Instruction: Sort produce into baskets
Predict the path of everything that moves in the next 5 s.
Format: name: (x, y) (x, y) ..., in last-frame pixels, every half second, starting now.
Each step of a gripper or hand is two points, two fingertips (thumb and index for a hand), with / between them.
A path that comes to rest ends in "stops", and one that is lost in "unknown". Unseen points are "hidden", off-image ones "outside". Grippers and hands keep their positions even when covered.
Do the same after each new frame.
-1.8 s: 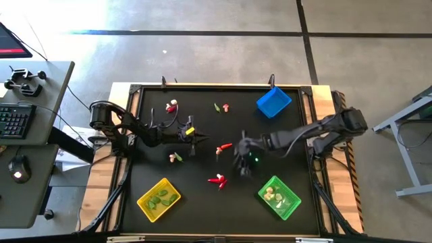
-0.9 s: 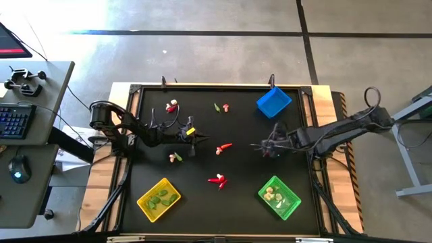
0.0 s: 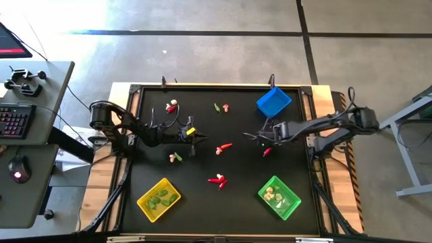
left gripper: (209, 138)/(209, 136) (210, 138)/(210, 136) (210, 138)/(210, 137) (210, 139)/(210, 137) (210, 139)/(210, 138) (210, 137)/(210, 136) (210, 130)/(211, 128) (215, 117)/(218, 114) (216, 114)/(223, 110) stops
right gripper: (248, 140)/(248, 138) (247, 141)/(247, 139) (257, 160)/(257, 158) (267, 179)/(267, 177) (276, 192)/(277, 189) (281, 195)/(282, 191) (279, 192)/(281, 186) (271, 174)/(270, 168) (264, 171)/(263, 165) stops

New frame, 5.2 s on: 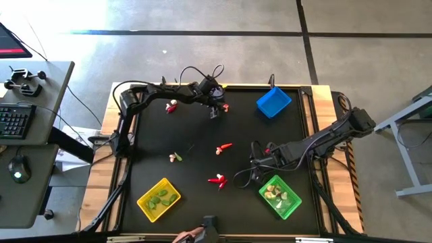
left gripper: (216, 111)/(223, 108) (215, 110)/(223, 107) (215, 110)/(222, 106) (215, 109)/(222, 106) (216, 109)/(223, 105) (217, 108)/(224, 106) (215, 104)/(218, 102) (209, 99)/(209, 98) (203, 108)/(203, 107) (200, 110)/(200, 109) (200, 110)/(200, 109)
right gripper: (263, 168)/(261, 162) (263, 168)/(261, 162) (263, 168)/(261, 162) (263, 168)/(261, 162) (263, 168)/(261, 162) (256, 166)/(255, 160) (242, 151)/(241, 145) (230, 125)/(232, 118) (227, 118)/(229, 111) (225, 114)/(227, 107) (223, 111)/(227, 105)
hand on the left: (194, 236)/(203, 228) (192, 234)/(202, 228) (190, 233)/(201, 228) (181, 235)/(192, 225) (174, 237)/(186, 223) (170, 239)/(179, 228) (167, 242)/(173, 237) (173, 242)/(182, 237) outside outside outside

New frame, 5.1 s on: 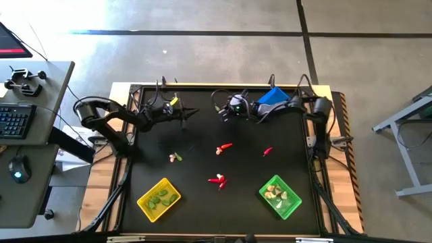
red-capped mushroom: (219, 151) (219, 151) (219, 151) (219, 151) (219, 151) (219, 151) (219, 151) (219, 151) (224, 161) (236, 174) (253, 179)
left gripper: (200, 110)/(200, 109) (200, 111)/(200, 109) (200, 112)/(200, 110) (201, 120)/(202, 118) (203, 133)/(206, 129) (206, 145)/(210, 141) (211, 153)/(216, 146) (216, 153)/(220, 149) (222, 162)/(225, 159) (234, 175)/(236, 172) (252, 180)/(254, 177)
right gripper: (223, 111)/(227, 105) (224, 110)/(227, 106) (226, 128)/(228, 125) (237, 148)/(238, 146) (252, 167)/(254, 164) (268, 186)/(270, 183) (274, 193)/(276, 190) (273, 193)/(277, 189) (263, 171)/(264, 167) (253, 142)/(253, 140) (253, 126)/(253, 124)

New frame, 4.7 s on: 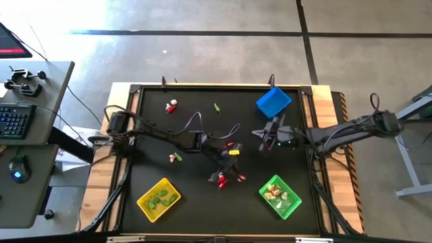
red-capped mushroom: (242, 178) (261, 180) (271, 187) (272, 190) (269, 192) stops
left gripper: (240, 179)/(242, 176) (260, 180)/(261, 178) (269, 188)/(271, 185) (270, 192)/(272, 188) (267, 196)/(272, 190) (266, 176)/(271, 171) (245, 154)/(249, 150) (210, 141)/(214, 136) (186, 128)/(191, 123) (178, 117)/(184, 113) (172, 108)/(179, 104)
right gripper: (252, 133)/(252, 131) (253, 122)/(253, 120) (253, 117)/(253, 116) (254, 115)/(254, 114) (254, 116)/(254, 114) (254, 116)/(254, 115) (252, 120)/(252, 119) (248, 126)/(248, 125) (246, 130)/(246, 129) stops

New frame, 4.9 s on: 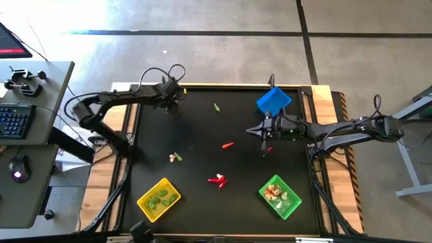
white mushroom: hidden hidden hidden (192, 117) (222, 161) (246, 182) (261, 190) (271, 196) stops
left gripper: (172, 108)/(180, 105) (171, 106)/(178, 103) (174, 105)/(178, 102) (190, 118)/(193, 114) (219, 162)/(222, 158) (243, 183)/(246, 180) (258, 190)/(261, 187) (269, 197)/(272, 193) (268, 200)/(275, 193) (267, 183)/(273, 178) (236, 167)/(240, 163)
right gripper: (246, 131)/(246, 130) (246, 131)/(246, 130) (247, 129)/(247, 128) (247, 130)/(247, 129) (247, 137)/(247, 136) (255, 149)/(255, 147) (264, 156)/(263, 151) (265, 154)/(263, 148) (265, 153)/(263, 148) (261, 148)/(259, 145) (259, 137)/(258, 135)

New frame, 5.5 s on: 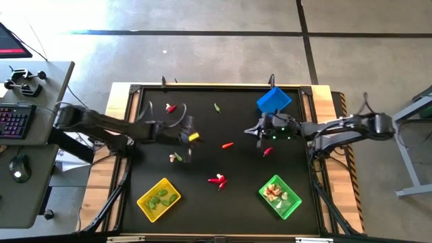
small pale mushroom: (168, 107) (168, 107) (167, 110) (165, 116) hidden hidden hidden hidden hidden hidden hidden
left gripper: (200, 146)/(204, 142) (176, 122)/(182, 116) (166, 112)/(172, 107) (164, 113)/(171, 109) (162, 119)/(169, 115) (162, 119)/(168, 115) (162, 118)/(167, 115) (163, 113)/(169, 109) (163, 111)/(170, 108) (165, 109)/(171, 107) (167, 109)/(172, 106)

